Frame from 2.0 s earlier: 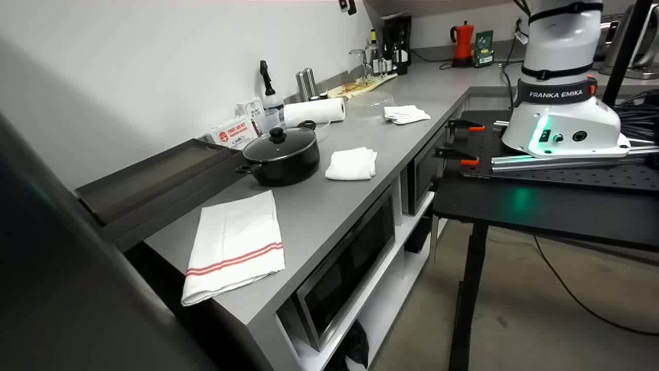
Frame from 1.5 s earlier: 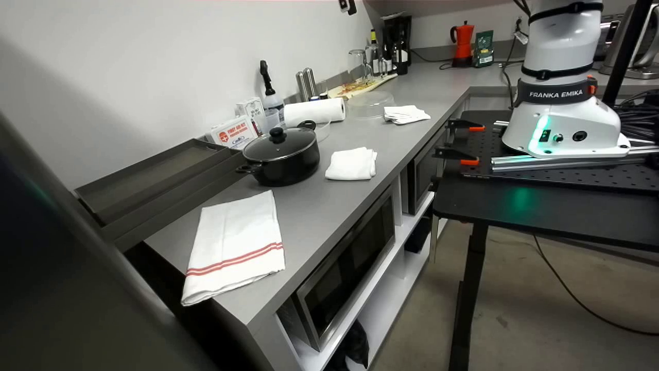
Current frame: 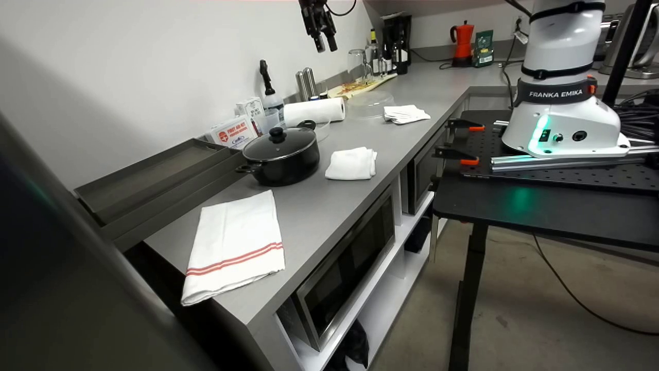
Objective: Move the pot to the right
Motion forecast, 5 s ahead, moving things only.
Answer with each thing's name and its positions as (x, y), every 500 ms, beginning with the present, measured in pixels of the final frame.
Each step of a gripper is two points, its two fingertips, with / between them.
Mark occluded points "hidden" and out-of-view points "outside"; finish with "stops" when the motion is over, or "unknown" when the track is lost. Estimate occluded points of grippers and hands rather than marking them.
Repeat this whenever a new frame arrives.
gripper: (335, 51)/(323, 53) (327, 71)/(314, 76) (318, 89)/(305, 95) (315, 98)/(303, 105) (316, 106)/(304, 113) (318, 113)/(306, 120) (319, 114)/(307, 121) (320, 116)/(308, 123) (320, 117)/(308, 125) (321, 118)/(310, 126) (318, 123)/(311, 128)

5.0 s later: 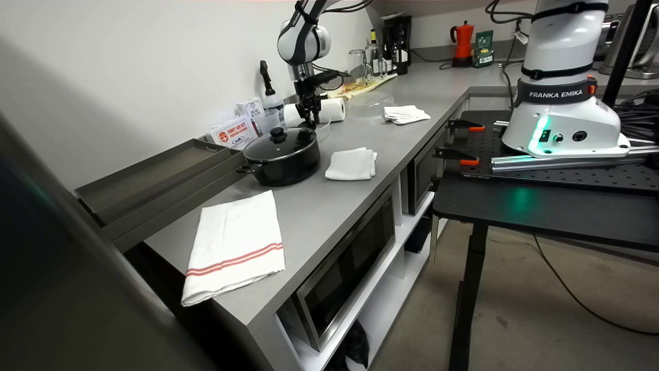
black pot with glass lid: (281, 156) (283, 155) (284, 155) (287, 153) (292, 151) (304, 148) (314, 144) (322, 140) (329, 137) (335, 134) (340, 132)
folded plain white cloth: (352, 164) (352, 164) (352, 164) (352, 164) (352, 164) (356, 164) (361, 164) (364, 163) stops
gripper: (318, 123)/(311, 128) (316, 125)/(312, 128) (315, 127)/(314, 128) (317, 127)/(315, 127) (323, 125)/(322, 126) (333, 123)/(332, 123) (343, 120)/(342, 120) (350, 116)/(349, 116) (355, 113)/(354, 113) (362, 113)/(361, 113) (368, 111)/(367, 111)

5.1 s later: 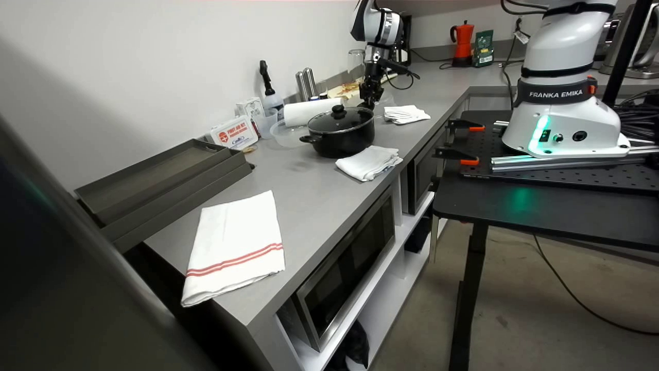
black pot with glass lid: (341, 131) (344, 129) (346, 128) (347, 127) (353, 126) (358, 124) (362, 124) (365, 124) (369, 123) (374, 122) (379, 121)
gripper: (370, 111)/(368, 110) (375, 109)/(374, 109) (378, 109)/(377, 109) (383, 110)/(382, 109) (394, 109)/(392, 108) (400, 105)/(399, 104) (406, 108)/(404, 108) (409, 110)/(408, 109) (413, 109)/(411, 108) (418, 109)/(416, 107) (422, 108)/(420, 107)

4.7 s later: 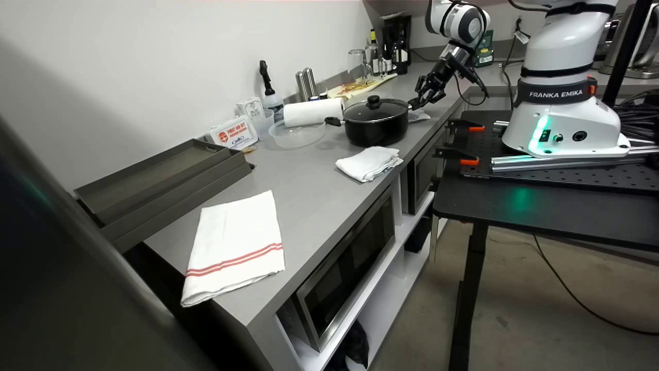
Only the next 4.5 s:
gripper: (420, 108)/(418, 107) (425, 108)/(423, 107) (430, 107)/(429, 106) (430, 107)/(429, 106) (430, 107)/(428, 105) (434, 109)/(426, 102) (432, 106)/(422, 99) (434, 99)/(420, 88) (438, 86)/(422, 75) (435, 74)/(419, 66)

